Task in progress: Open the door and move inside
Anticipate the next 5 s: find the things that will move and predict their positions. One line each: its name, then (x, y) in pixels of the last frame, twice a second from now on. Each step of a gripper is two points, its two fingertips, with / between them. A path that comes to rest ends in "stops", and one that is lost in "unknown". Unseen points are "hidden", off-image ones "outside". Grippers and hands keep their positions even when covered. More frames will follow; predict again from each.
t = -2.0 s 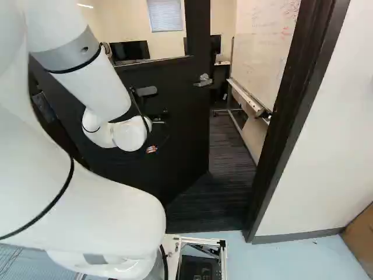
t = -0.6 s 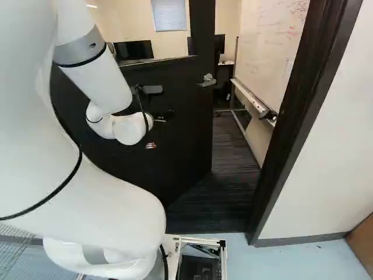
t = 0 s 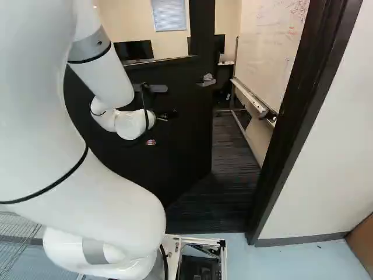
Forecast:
dark door with glass window: (139, 105) (136, 104) (132, 102) (129, 101) (126, 100) (123, 99) (120, 98) (118, 98) (114, 97) (110, 96) (106, 95)
black robot gripper: (142, 107)/(175, 107) (146, 103)/(177, 104) (147, 101)/(174, 101) (146, 99)/(171, 100) (143, 98)/(167, 98) (139, 97)/(162, 98) (135, 96)/(157, 97) (132, 96)/(154, 96) (128, 96)/(149, 96) (125, 95)/(145, 95) (123, 95)/(143, 95)

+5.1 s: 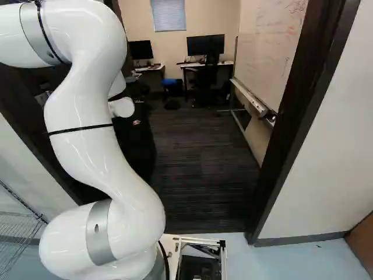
black robot gripper: (122, 95)/(143, 95) (126, 95)/(147, 95) (133, 95)/(154, 95) (140, 96)/(162, 96) (146, 97)/(168, 97) (150, 98)/(175, 99) (153, 101)/(180, 101) (154, 103)/(183, 104) (153, 107)/(185, 107) (150, 114)/(185, 114) (146, 122)/(186, 122)

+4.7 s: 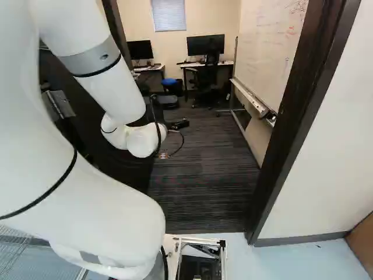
dark door with glass window: (105, 95) (105, 95) (105, 95) (104, 95) (102, 97) (97, 100) (88, 105) (79, 111) (70, 119) (63, 127) (56, 134)
black robot gripper: (147, 118)/(185, 118) (145, 124)/(186, 125) (142, 129)/(186, 130) stops

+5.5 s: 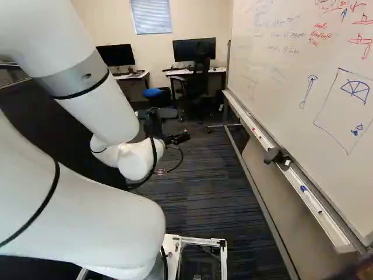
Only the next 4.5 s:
dark door with glass window: (50, 141) (44, 148) (38, 156) (29, 185) (26, 226) (26, 252) (26, 265) hidden hidden hidden

